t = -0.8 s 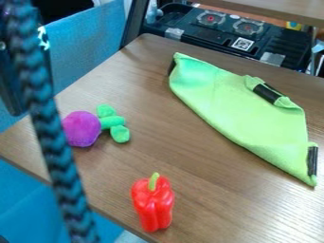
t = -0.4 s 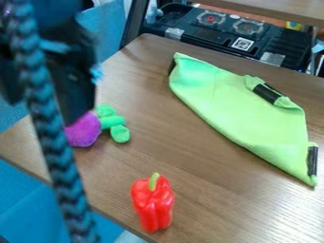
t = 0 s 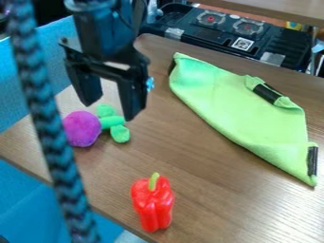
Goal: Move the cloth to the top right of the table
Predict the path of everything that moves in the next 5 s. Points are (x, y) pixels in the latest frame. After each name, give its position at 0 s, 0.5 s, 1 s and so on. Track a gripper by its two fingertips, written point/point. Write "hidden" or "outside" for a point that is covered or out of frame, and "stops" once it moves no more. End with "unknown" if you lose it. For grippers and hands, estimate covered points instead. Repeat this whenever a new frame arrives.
green cloth: (246, 113) (246, 113) (246, 113) (245, 114) (244, 116) (243, 118) (230, 132) (226, 135) (242, 125) (251, 116) (249, 116)
black robot gripper: (89, 105)/(129, 120) (149, 107)/(184, 120) (181, 94)/(215, 104) (196, 96)/(230, 106) (201, 108)/(234, 120) (207, 120)/(237, 134) (194, 135)/(224, 150) (190, 136)/(219, 152) (209, 128)/(240, 141) (225, 117)/(256, 128) (226, 116)/(257, 125)

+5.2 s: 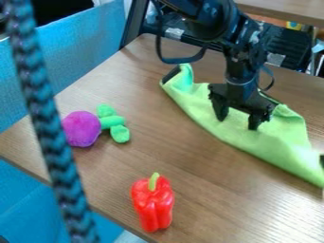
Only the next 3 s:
green cloth: (245, 120) (232, 138) (223, 141) (242, 130) (263, 127) (275, 126) (274, 128)
black robot gripper: (221, 121)/(252, 130) (204, 135)/(234, 148) (195, 136)/(225, 150) (217, 124)/(245, 138) (238, 118)/(264, 133) (254, 110)/(280, 127) (255, 95)/(283, 113)

